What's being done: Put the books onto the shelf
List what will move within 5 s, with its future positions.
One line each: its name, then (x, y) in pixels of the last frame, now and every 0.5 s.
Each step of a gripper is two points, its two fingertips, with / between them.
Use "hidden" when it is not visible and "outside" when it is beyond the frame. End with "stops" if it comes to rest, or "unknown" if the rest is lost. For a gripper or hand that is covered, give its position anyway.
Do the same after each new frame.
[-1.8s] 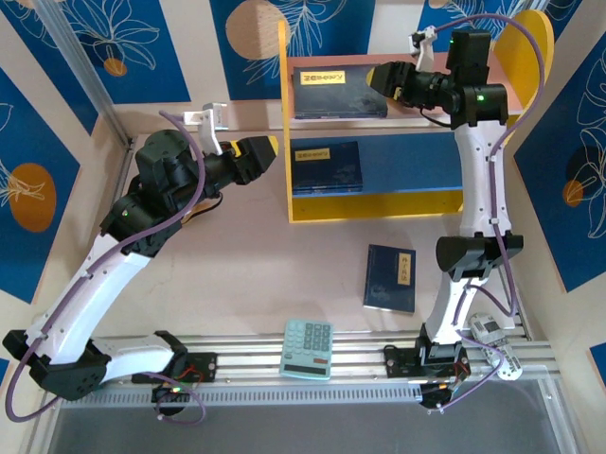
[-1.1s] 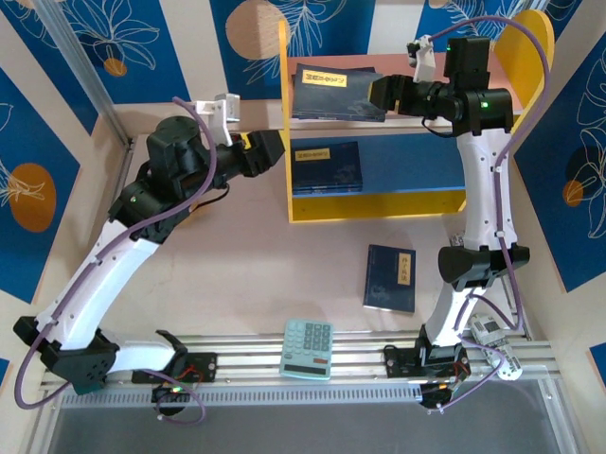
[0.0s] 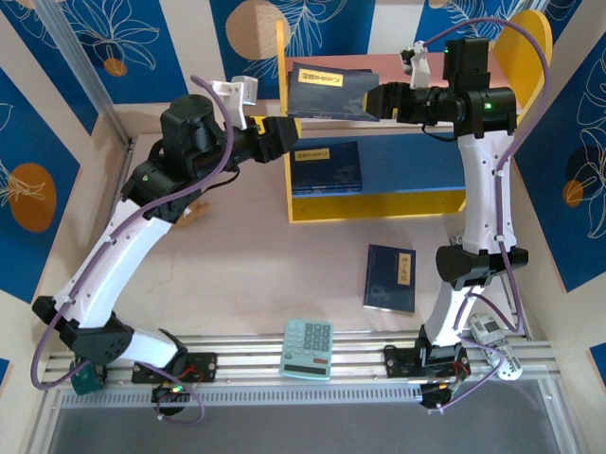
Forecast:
robot's left gripper: (281, 122)/(300, 123) (286, 124)/(306, 125) (293, 126)/(311, 128) (292, 126)/(310, 127) (289, 127)/(308, 129) (286, 126)/(305, 128) (289, 129)/(308, 130) (296, 132)/(315, 133) stops
robot's right gripper: (363, 104)/(378, 106) (367, 103)/(378, 105) (365, 97)/(378, 100) (370, 119)/(384, 122) (365, 121)/(378, 123) (365, 100)/(378, 102) (361, 104)/(374, 107) (365, 116)/(380, 119) (372, 110)/(387, 113) (368, 106)/(382, 109) (367, 105)/(381, 108)

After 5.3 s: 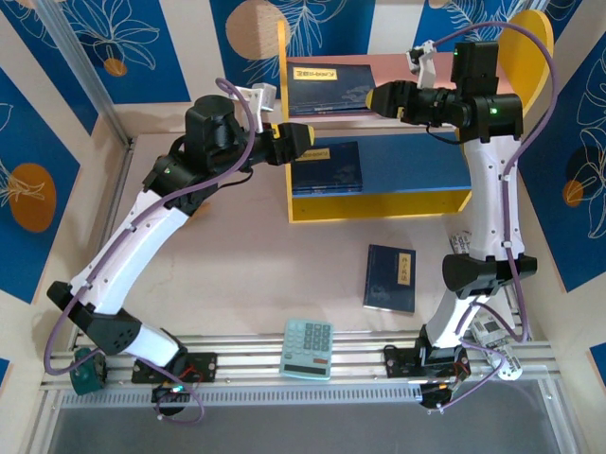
dark blue book with yellow label: (390, 279) (390, 279) (390, 279) (390, 279) (390, 279) (390, 279) (390, 279) (375, 278) (317, 269) (309, 268) (309, 268)
robot's left gripper: (295, 132)/(313, 132) (295, 131)/(313, 132) (275, 131)/(296, 132) (247, 152)/(270, 153) (244, 242)/(264, 240) (251, 257)/(269, 254) (258, 260)/(276, 257) (261, 262)/(279, 259) (263, 265)/(281, 263) (262, 265)/(280, 263) (268, 272)/(286, 269)
robot's right gripper: (366, 101)/(380, 104) (365, 101)/(379, 104) (366, 103)/(381, 105) (382, 144)/(400, 145) (369, 272)/(388, 275) (366, 262)/(386, 266) (365, 267)/(384, 271) (351, 277)/(369, 280) (284, 272)/(299, 272) (299, 259)/(314, 261) (324, 271)/(340, 272)

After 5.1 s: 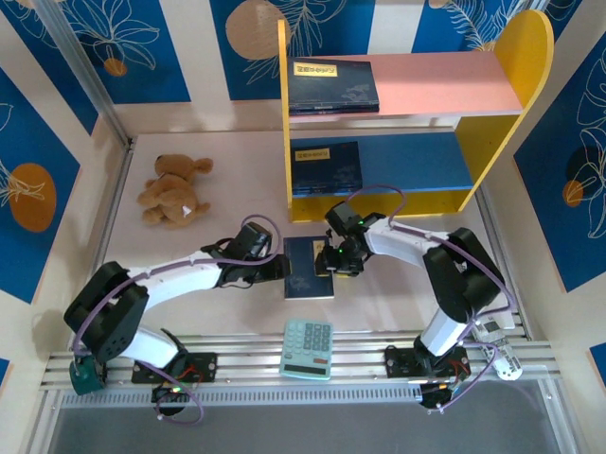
dark blue book with yellow label: (309, 268) (302, 268) (296, 267) (293, 257) (295, 219) (296, 182) (302, 44) (336, 13) (329, 6) stops
robot's left gripper: (269, 273)/(287, 270) (271, 274)/(289, 270) (274, 276)/(290, 273) (281, 261)/(293, 258) (287, 259)/(289, 259) (283, 190)/(285, 190) (282, 61)/(285, 61) (318, 14)/(321, 14) outside (312, 20)/(314, 19) (311, 23)/(313, 23)
robot's right gripper: (321, 273)/(337, 274) (317, 277)/(331, 276) (310, 280)/(315, 279) (305, 280)/(313, 279) (307, 278)/(319, 277) (327, 227)/(343, 227) (361, 139)/(374, 138) (364, 81)/(374, 88) (343, 51)/(350, 60) (335, 51)/(342, 59) (329, 50)/(335, 57)

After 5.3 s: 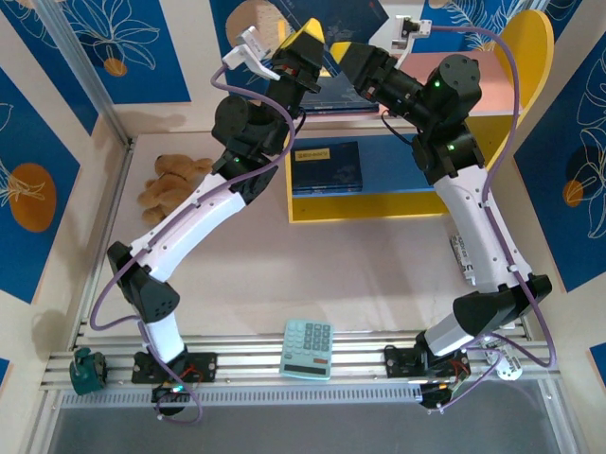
dark blue book with yellow label: (329, 10) (339, 14) (363, 34) (353, 61) (344, 89) (335, 110) (330, 95) (335, 50) (338, 39) (343, 37) (363, 32)
robot's left gripper: (313, 24)/(315, 23) (310, 27)/(322, 24) (281, 66)/(304, 63) (280, 110)/(295, 111) (293, 115)/(302, 116) (292, 106)/(298, 106) (297, 90)/(298, 89) (303, 45)/(303, 43) (308, 43)/(308, 41) (309, 41)/(310, 39) (281, 55)/(287, 50)
robot's right gripper: (333, 48)/(336, 53) (338, 50)/(338, 50) (377, 73)/(378, 73) (396, 102)/(397, 102) (386, 122)/(386, 122) (363, 145)/(363, 144) (366, 127)/(370, 126) (404, 76)/(412, 82) (398, 55)/(404, 65) (381, 57)/(381, 58) (410, 47)/(410, 48)

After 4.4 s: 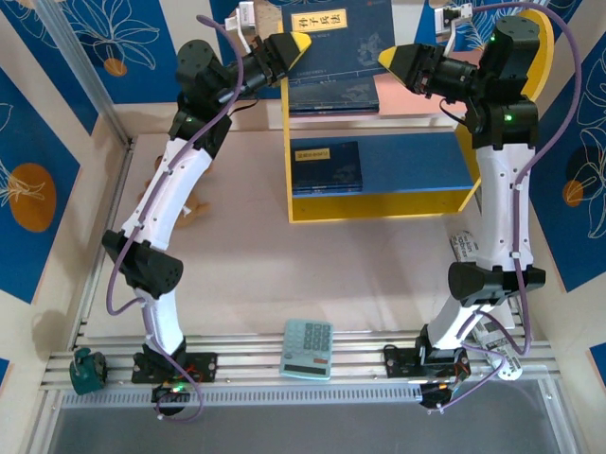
dark blue book with yellow label: (338, 38) (363, 31) (367, 36) (349, 45) (337, 53) (333, 60) (332, 65) (331, 73) stops
robot's left gripper: (310, 42)/(310, 40) (298, 51)/(302, 44) (240, 103)/(251, 101) (241, 142)/(254, 139) (240, 145)/(252, 141) stops
robot's right gripper: (380, 57)/(382, 59) (402, 50)/(403, 51) (407, 48)/(408, 49) (384, 61)/(384, 62) (372, 66)/(373, 67) (367, 72)/(368, 73) (365, 74)/(367, 77) (363, 77)/(370, 83) (367, 77)/(377, 85) (371, 90)/(384, 95) (364, 99)/(378, 100)

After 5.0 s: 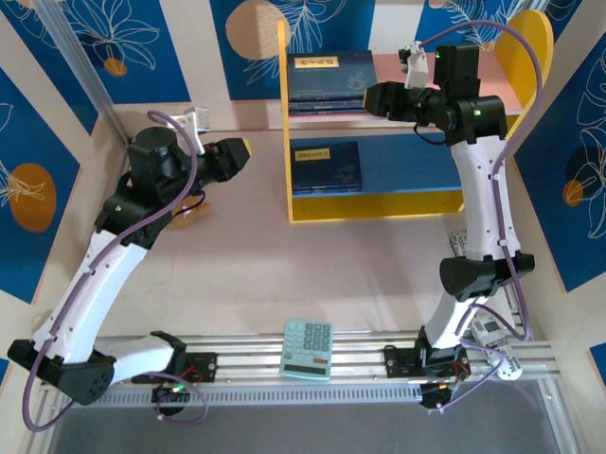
robot's right gripper: (364, 99)/(378, 100) (370, 100)/(377, 101) (377, 99)/(381, 99) (378, 99)/(385, 100) (383, 93)/(393, 96) (370, 84)/(380, 88) (368, 87)/(375, 88) (372, 87)/(376, 87) (376, 91)/(378, 92) stops

